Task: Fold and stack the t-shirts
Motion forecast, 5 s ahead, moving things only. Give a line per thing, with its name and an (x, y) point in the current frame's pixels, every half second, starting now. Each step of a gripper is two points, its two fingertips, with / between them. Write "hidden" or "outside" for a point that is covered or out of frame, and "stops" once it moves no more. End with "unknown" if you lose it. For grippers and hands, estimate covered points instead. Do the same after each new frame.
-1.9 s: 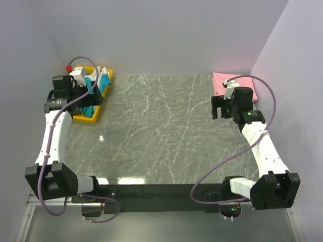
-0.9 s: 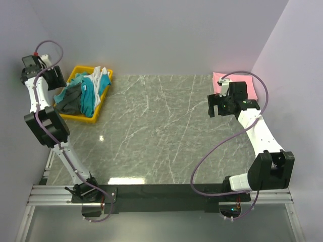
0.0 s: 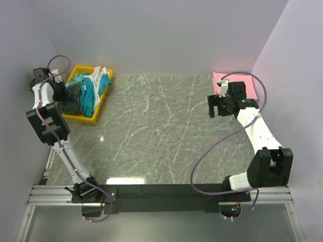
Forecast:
dark grey t-shirt: (71, 101) (63, 74) (87, 55) (122, 65) (157, 114) (145, 122) (146, 122) (147, 122) (159, 122) (164, 130) (167, 121)
robot's left gripper: (71, 99)/(71, 99) (52, 60)/(52, 60) (89, 33)/(89, 33) (112, 5)/(112, 5) (128, 81)/(128, 81) (100, 102)/(112, 103) (143, 104)/(152, 110) (150, 117)/(156, 121) (143, 108)/(143, 108) (134, 133)/(134, 133) (132, 117)/(132, 117)
robot's right gripper: (210, 114)/(225, 111) (210, 112)/(226, 110) (212, 108)/(228, 106) (216, 104)/(232, 104) (213, 105)/(228, 104) (195, 123)/(203, 122) (180, 122)/(187, 122) (179, 129)/(179, 129) (205, 119)/(205, 119) (208, 136)/(208, 136) (213, 123)/(213, 123)

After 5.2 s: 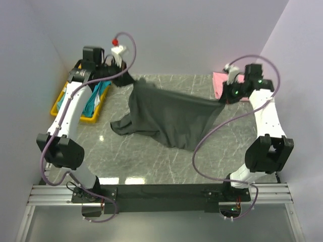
dark grey t-shirt: (169, 115) (174, 87) (177, 86) (169, 111) (163, 123) (163, 120) (163, 120) (163, 120) (166, 122) stops
robot's left gripper: (135, 82)/(135, 82) (130, 27)/(130, 27) (120, 71)/(120, 71) (118, 65)/(118, 65) (119, 71)/(130, 71) (111, 113)/(121, 117) (112, 129)/(123, 133) (114, 132)/(121, 135) (119, 148)/(123, 157) (130, 151)/(129, 163) (130, 161)/(130, 161)
robot's right gripper: (220, 102)/(220, 102) (237, 51)/(237, 51) (238, 73)/(238, 73) (232, 72)/(232, 72) (210, 83)/(219, 82) (203, 133)/(209, 131) (199, 149)/(202, 148) (207, 147)/(207, 147) (222, 146)/(222, 146) (225, 140)/(225, 140) (226, 143)/(228, 141)

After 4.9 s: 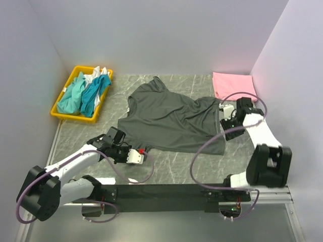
dark grey t-shirt: (167, 122) (167, 122) (167, 122) (168, 121) (170, 112) (174, 93) (166, 114) (170, 138) (164, 136) (164, 129) (167, 128)
robot's left gripper: (131, 158)/(130, 161) (131, 163)/(131, 163) (131, 161)/(131, 161) (130, 156)/(130, 156) (125, 123)/(125, 123) (101, 67)/(101, 67) (47, 74)/(47, 74) (91, 69)/(91, 69) (118, 88)/(118, 88) (122, 83)/(122, 83) (121, 89)/(121, 89)
robot's right gripper: (226, 140)/(230, 138) (221, 156)/(223, 153) (217, 154)/(219, 149) (218, 151)/(218, 151) (221, 121)/(221, 121) (244, 78)/(244, 78) (303, 83)/(303, 83) (242, 84)/(242, 84) (212, 97)/(212, 97) (209, 89)/(209, 89) (213, 90)/(213, 90)

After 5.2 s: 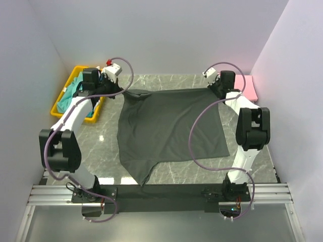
dark grey t-shirt: (168, 128) (167, 138) (167, 138) (167, 138) (167, 138) (167, 138) (167, 138) (167, 139) (167, 139) (167, 139) (164, 135)
robot's left gripper: (121, 90)/(121, 90) (125, 123)/(125, 123) (112, 101)/(118, 105) (127, 118)/(132, 124) (127, 125)/(131, 131) (128, 130)/(128, 130) (133, 136)/(133, 136) (119, 110)/(124, 115) (121, 107)/(128, 110) (125, 112)/(125, 112) (118, 107)/(118, 107)
robot's right gripper: (217, 89)/(217, 89) (215, 108)/(215, 108) (224, 95)/(226, 93) (210, 106)/(211, 105) (211, 109)/(212, 108) (212, 109)/(212, 108) (212, 109)/(213, 108) (212, 108)/(213, 107) (210, 103)/(211, 102) (208, 106)/(209, 106) (209, 106)/(210, 106)

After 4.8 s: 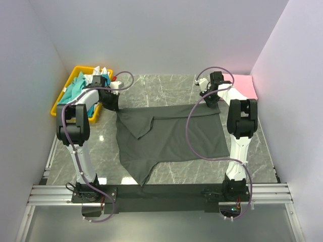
dark grey t-shirt: (166, 138) (161, 133) stops
robot's left gripper: (119, 111)/(119, 111) (118, 102)/(118, 102) (111, 91)/(119, 94) (112, 117)/(118, 121) (126, 118)/(131, 125) (128, 121)/(132, 130) (128, 123)/(131, 129) (129, 126)/(129, 126) (130, 125)/(130, 125) (126, 122)/(126, 122) (125, 123)/(125, 123)
robot's right gripper: (208, 106)/(209, 106) (209, 103)/(210, 103) (207, 102)/(214, 97) (209, 120)/(213, 117) (209, 111)/(212, 108) (209, 111)/(212, 108) (209, 113)/(212, 109) (211, 115)/(215, 111) (212, 113)/(213, 111) stops

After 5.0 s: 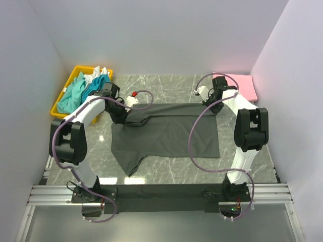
robot's left gripper: (125, 123)/(125, 123) (123, 123)/(123, 123) (124, 123)/(124, 123) (124, 124)/(124, 124) (124, 120)/(124, 120) (122, 120)/(122, 120) (122, 127)/(122, 127) (114, 110)/(119, 116) (115, 98)/(121, 101) (114, 104)/(114, 104) (110, 98)/(114, 100)
robot's right gripper: (214, 113)/(214, 113) (215, 111)/(215, 111) (212, 113)/(214, 110) (212, 116)/(213, 114) (213, 115)/(213, 115) (214, 113)/(214, 113) (215, 118)/(215, 118) (213, 114)/(217, 109) (200, 107)/(203, 104) (203, 106)/(204, 105) (201, 103)/(205, 100)

